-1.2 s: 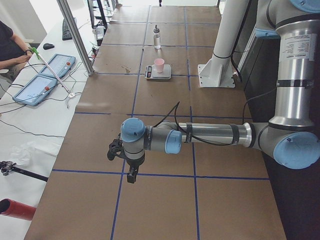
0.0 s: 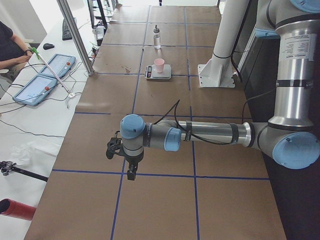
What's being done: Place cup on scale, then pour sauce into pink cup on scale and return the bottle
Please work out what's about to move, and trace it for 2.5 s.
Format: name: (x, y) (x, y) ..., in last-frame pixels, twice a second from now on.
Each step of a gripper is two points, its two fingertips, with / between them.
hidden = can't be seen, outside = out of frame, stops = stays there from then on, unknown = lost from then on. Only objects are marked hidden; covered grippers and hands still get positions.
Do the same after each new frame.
robot's left gripper: (133, 177)/(137, 159) (133, 170)/(137, 152) (133, 167)/(136, 150) (135, 169)/(138, 152) (137, 171)/(139, 153) (137, 171)/(140, 154)

